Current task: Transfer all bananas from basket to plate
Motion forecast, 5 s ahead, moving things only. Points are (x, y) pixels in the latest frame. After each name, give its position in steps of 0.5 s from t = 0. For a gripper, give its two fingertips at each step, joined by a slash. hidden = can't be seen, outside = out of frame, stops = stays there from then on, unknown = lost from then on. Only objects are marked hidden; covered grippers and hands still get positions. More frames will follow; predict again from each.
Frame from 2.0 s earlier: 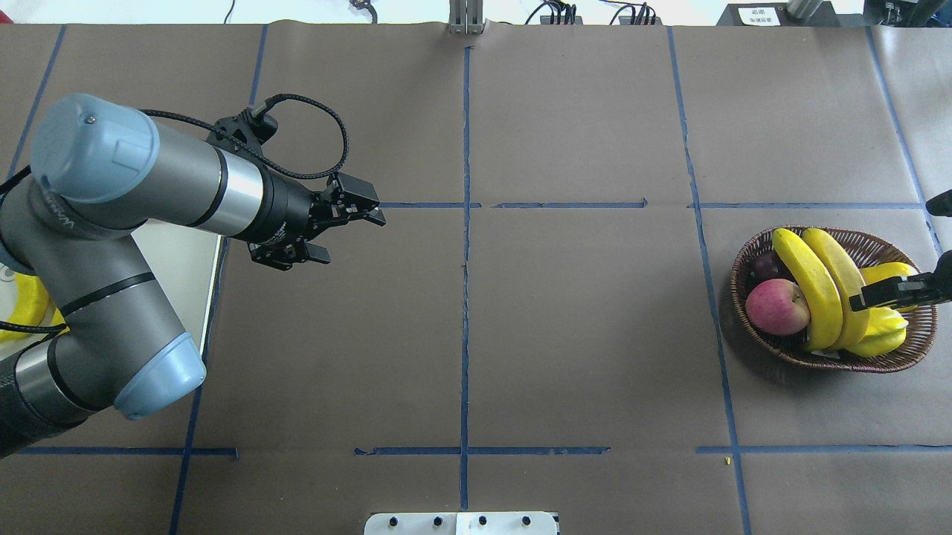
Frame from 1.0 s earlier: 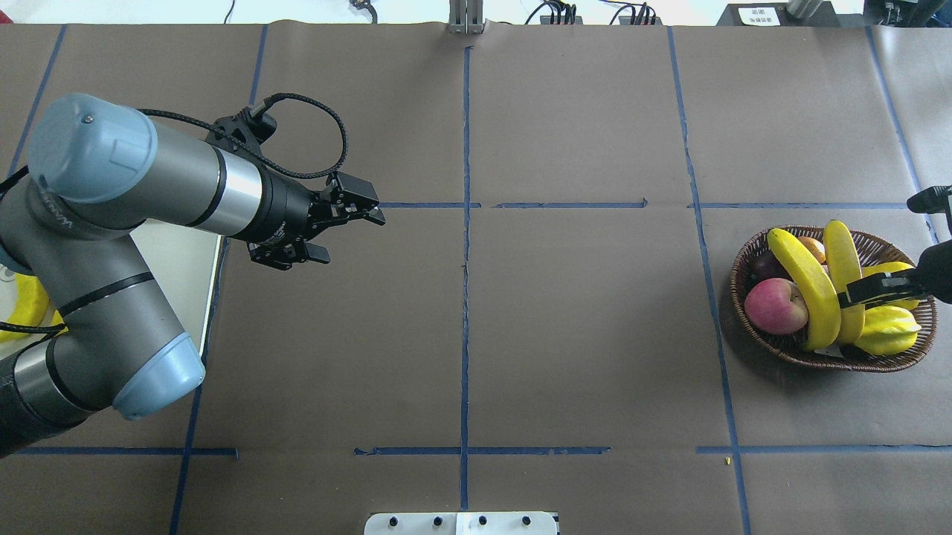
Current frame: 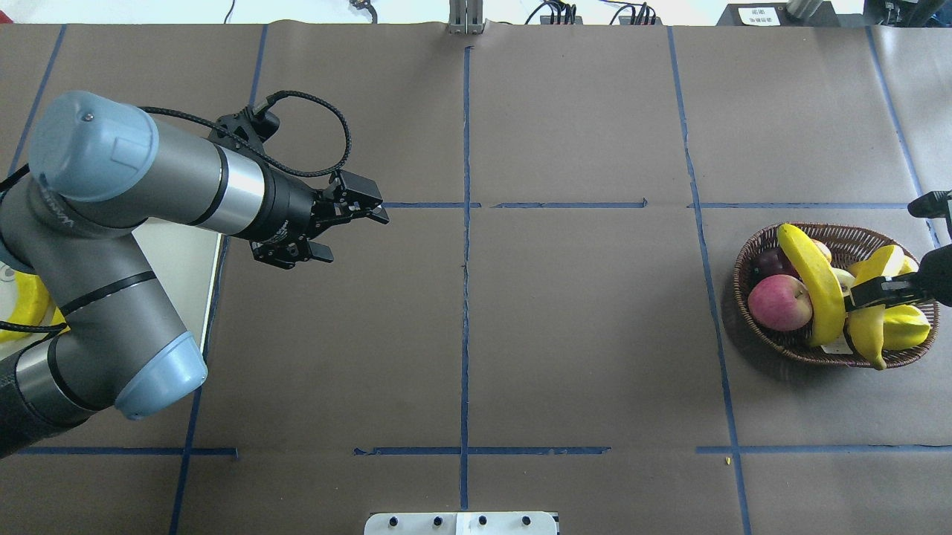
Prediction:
yellow banana: (869, 305) (847, 262) (826, 220) (765, 187) (617, 222) (515, 269) (480, 290) (472, 294) (472, 294) (468, 287) (404, 262)
robot's left gripper: (333, 254)/(383, 219) (333, 253)/(384, 218) (335, 253)/(386, 218) (338, 251)/(388, 216) (354, 244)/(402, 211) (384, 239)/(432, 205) (421, 254)/(470, 223) (442, 282)/(493, 254) (457, 287)/(494, 268) (462, 277)/(486, 266) (433, 245)/(456, 233)
robot's right gripper: (844, 304)/(877, 303) (856, 294)/(874, 293) (884, 253)/(901, 252) (746, 204)/(762, 203) (578, 247)/(595, 243) (491, 297)/(510, 290) (459, 321)/(478, 312) (452, 323)/(471, 314) (452, 324)/(471, 315) (448, 331)/(485, 313) (465, 319)/(517, 296)

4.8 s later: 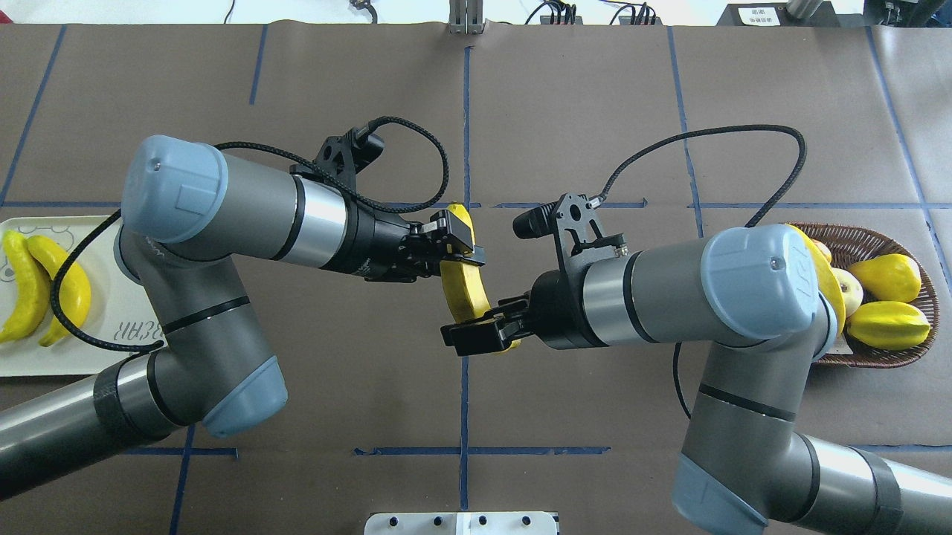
yellow banana: (466, 281) (332, 241) (228, 232) (143, 244) (82, 258) (72, 271) (86, 276) (100, 280) stops
robot's left gripper: (457, 270)/(481, 258) (352, 213)/(373, 200) (176, 216)/(195, 202) (96, 225)/(114, 212) (73, 245)/(91, 233) (55, 262)/(76, 248) (34, 270)/(72, 244) (46, 251)/(84, 226) (54, 238)/(91, 213) stops
robot's right gripper: (447, 333)/(499, 309) (513, 271)/(565, 255) (613, 185)/(668, 187) (638, 175)/(695, 181) (644, 176)/(701, 182) (651, 181)/(707, 187) (673, 189)/(730, 196) (742, 222)/(798, 226) (796, 263)/(856, 261) (794, 287)/(853, 281) (805, 294)/(834, 290)

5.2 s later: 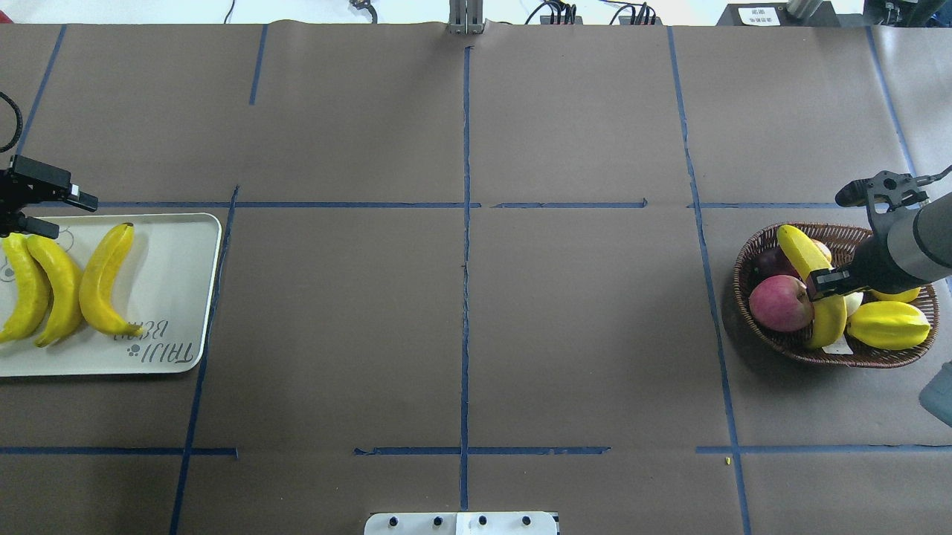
yellow banana: (818, 282) (820, 265) (725, 225) (577, 252) (468, 278) (457, 288) (450, 295) (453, 300) (446, 299) (400, 293) (303, 293)
robot's left gripper: (59, 233)/(95, 208) (61, 231)/(97, 206) (86, 211)/(122, 180) (128, 172)/(162, 130) (271, 177)/(304, 125) (376, 219)/(415, 170) (433, 263)/(476, 219) (458, 267)/(484, 244) (461, 265)/(476, 252) (407, 246)/(423, 235) (270, 224)/(287, 216)
robot's right gripper: (811, 295)/(834, 291) (828, 277)/(851, 274) (717, 234)/(738, 232) (533, 249)/(556, 251) (457, 297)/(480, 299) (446, 304)/(470, 307) (439, 304)/(463, 306) (438, 305)/(462, 307) (424, 311)/(477, 315) (448, 281)/(510, 289) (537, 197)/(598, 214)

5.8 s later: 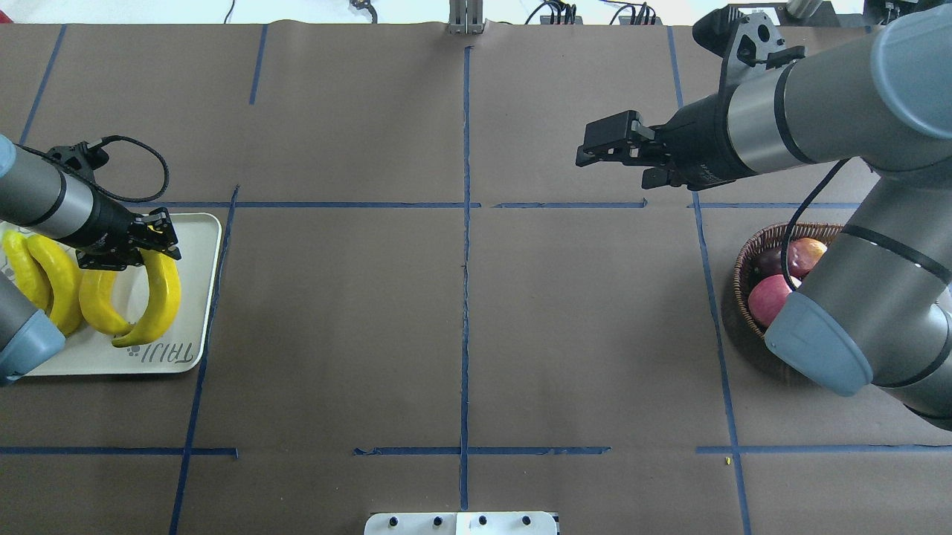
robot's left gripper: (160, 264)/(178, 255) (141, 261)/(172, 247) (96, 248)/(151, 229) outside/(12, 190) outside outside outside outside outside outside outside
robot's right gripper: (580, 159)/(640, 179) (596, 148)/(655, 170) (672, 151)/(734, 158) (801, 138)/(862, 132) (951, 149)/outside outside outside outside outside outside outside

